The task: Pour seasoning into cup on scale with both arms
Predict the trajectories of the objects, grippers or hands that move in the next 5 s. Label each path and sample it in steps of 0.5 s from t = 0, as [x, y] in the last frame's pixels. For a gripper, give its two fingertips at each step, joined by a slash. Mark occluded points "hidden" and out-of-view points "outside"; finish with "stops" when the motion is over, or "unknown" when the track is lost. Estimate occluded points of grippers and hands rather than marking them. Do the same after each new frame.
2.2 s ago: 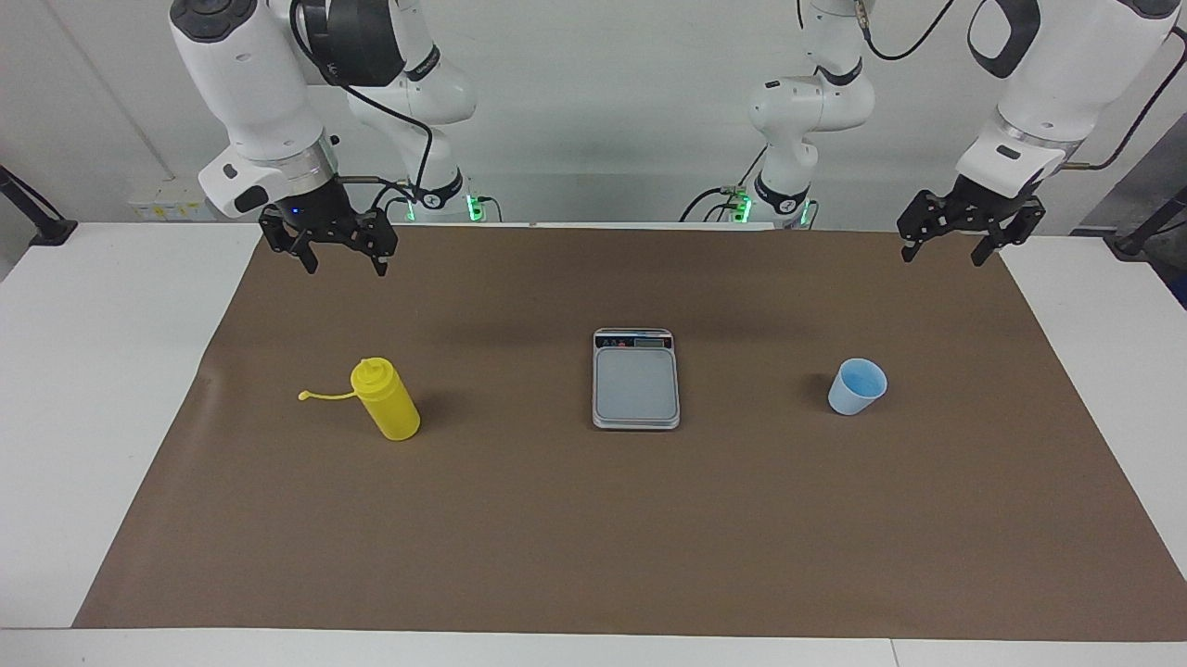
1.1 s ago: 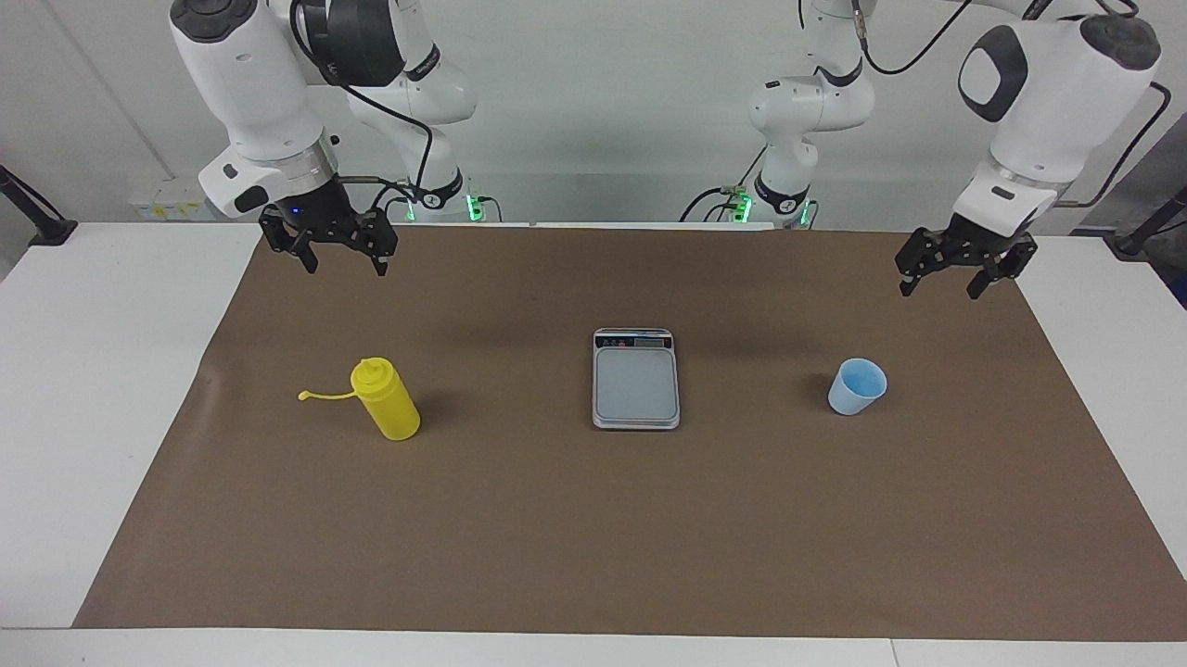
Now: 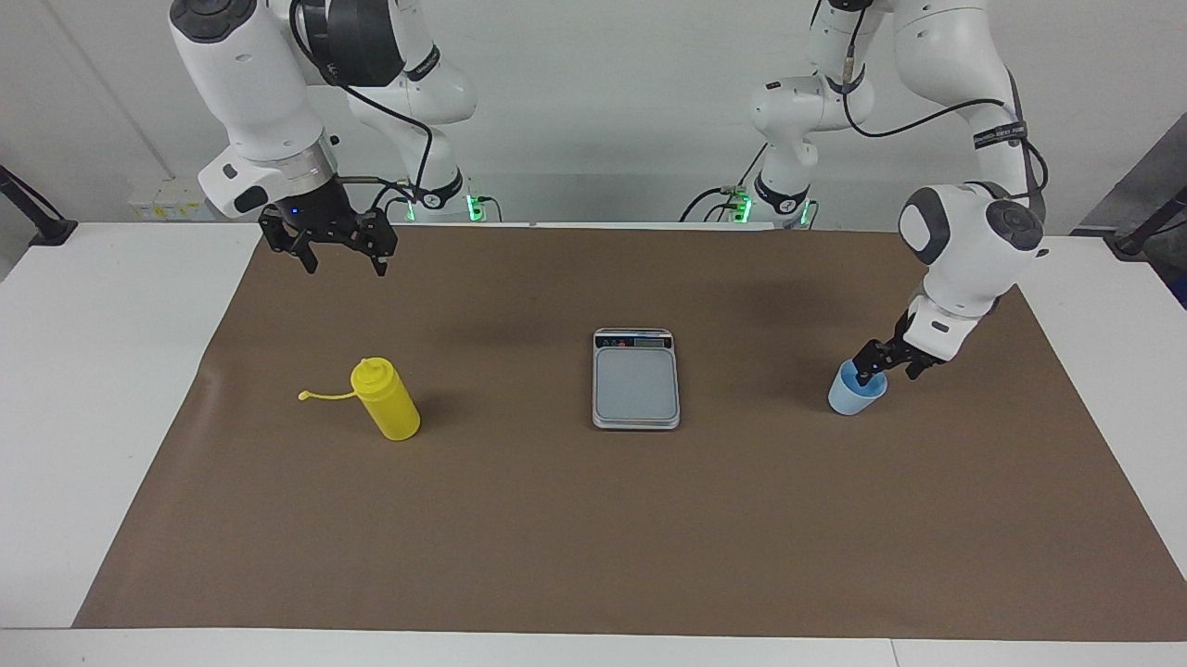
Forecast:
light blue cup: [857, 385] [857, 387] [862, 385] [858, 369] [766, 352] [679, 353] [647, 365] stops
robot's left gripper: [865, 382]/[912, 375] [862, 389]/[894, 383] [878, 389]/[879, 388] [900, 366]/[902, 366] [778, 352]/[780, 351] [694, 347]/[696, 347] [665, 368]/[667, 368] [659, 371]/[660, 371] [652, 373]/[663, 372] [687, 367]/[740, 360] [812, 325]/[873, 321]

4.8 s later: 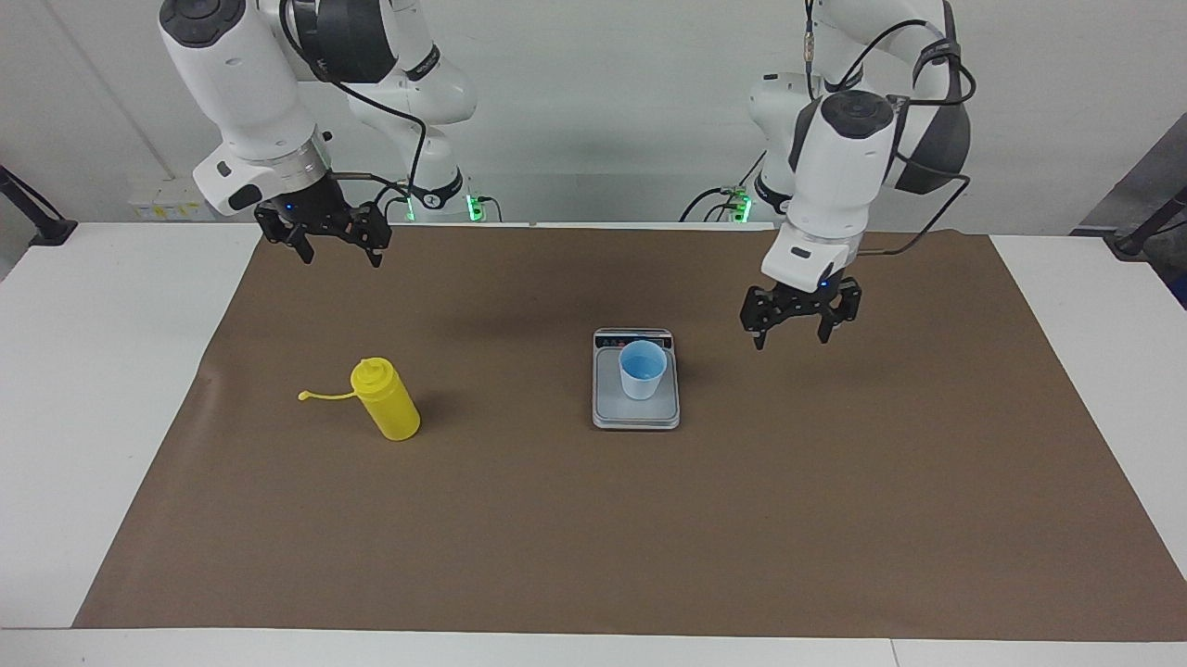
robot's left gripper: [763, 345]/[822, 339] [885, 289]/[950, 290] [888, 275]/[953, 278] stops
robot's right gripper: [312, 258]/[375, 262] [309, 258]/[372, 262] [304, 258]/[367, 262] [273, 262]/[335, 270] [232, 272]/[290, 285] [202, 326]/[241, 355] [210, 386]/[219, 429] [266, 383]/[266, 432] [320, 386]/[321, 434] [366, 385]/[365, 433] [396, 386]/[393, 423]

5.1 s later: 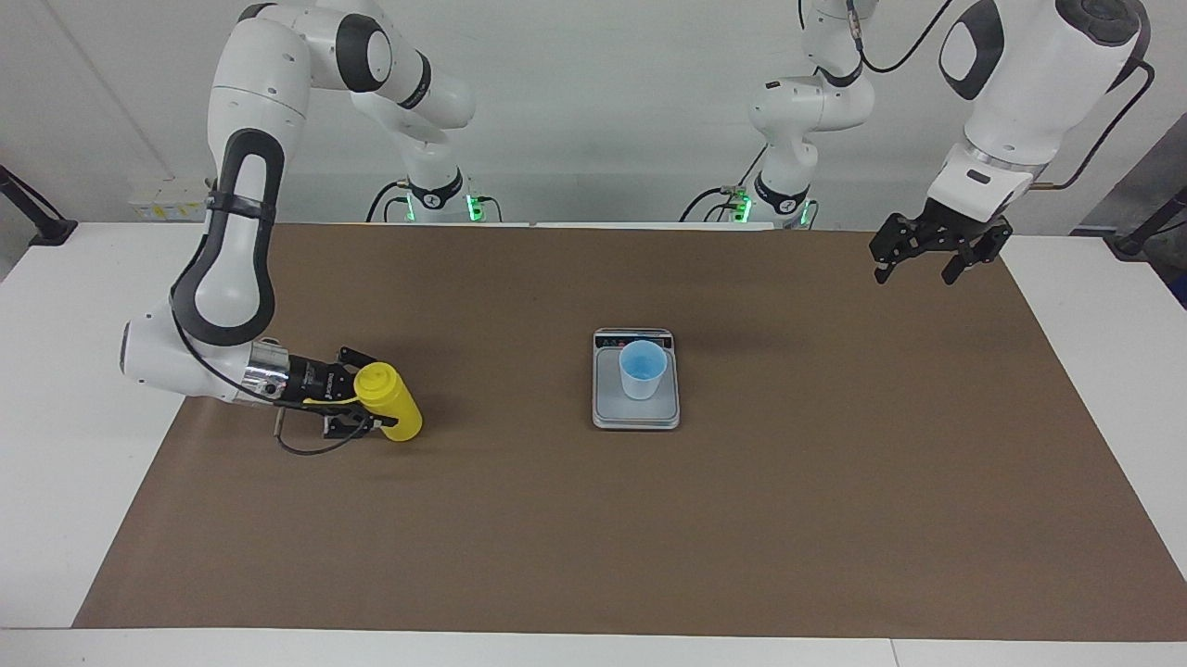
yellow squeeze bottle: [388, 400] [419, 411] [506, 410] [539, 405] [562, 399] [574, 402] [578, 406] [583, 407] [586, 403] [571, 402] [518, 405]
robot's right gripper: [398, 388]/[395, 422] [432, 401]/[424, 435] [512, 406]/[503, 434] [553, 393]/[550, 418] [560, 394]/[563, 415] [565, 401]/[576, 420] [571, 404]/[589, 419] [575, 408]/[600, 419] [577, 403]/[605, 414] [574, 400]/[601, 409] [516, 402]/[526, 417]

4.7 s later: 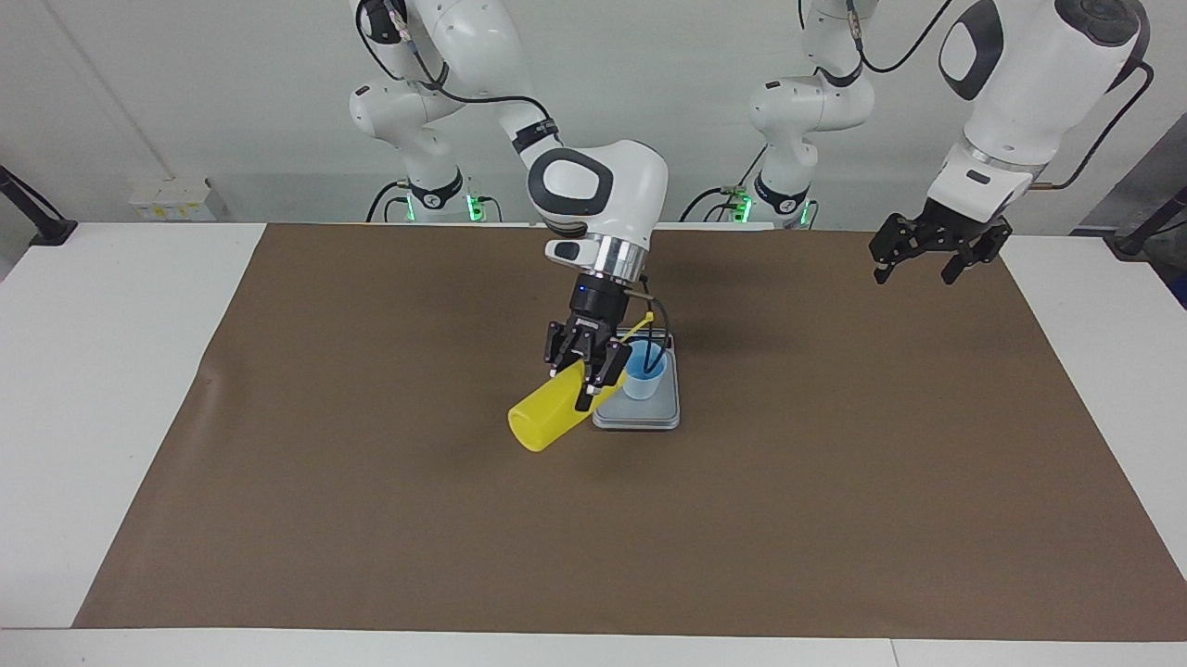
yellow squeeze bottle: [564, 402] [497, 406] [453, 402] [387, 391] [369, 373] [373, 372] [364, 376] stops
robot's right gripper: [558, 400]/[582, 410] [496, 404]/[498, 422] [459, 398]/[452, 422] [395, 388]/[385, 414] [371, 367]/[363, 392] [377, 350]/[366, 394] [337, 345]/[334, 384] [280, 359]/[280, 395] [267, 337]/[296, 363] [301, 299]/[355, 314] [297, 264]/[360, 273]

